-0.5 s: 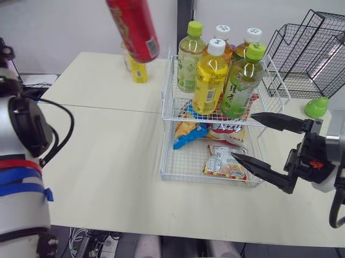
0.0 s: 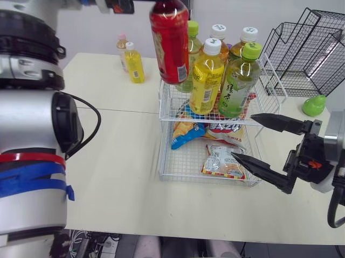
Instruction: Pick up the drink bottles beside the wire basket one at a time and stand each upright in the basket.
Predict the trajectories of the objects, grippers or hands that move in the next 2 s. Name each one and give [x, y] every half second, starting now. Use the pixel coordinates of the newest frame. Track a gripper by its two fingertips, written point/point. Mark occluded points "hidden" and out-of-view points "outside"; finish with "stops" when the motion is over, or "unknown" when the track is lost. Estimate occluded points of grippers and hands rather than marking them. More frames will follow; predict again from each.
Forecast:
red drink bottle with orange cap: [170, 37] [182, 66] [183, 74] stops
left gripper: outside [198, 35]/[191, 24] [199, 48]/[192, 34] [184, 46]/[177, 26] [143, 34]/[134, 11]
right gripper: [250, 117]/[231, 153] [257, 110]/[236, 147] [256, 110]/[235, 147] [260, 109]/[237, 145] [271, 101]/[247, 135]

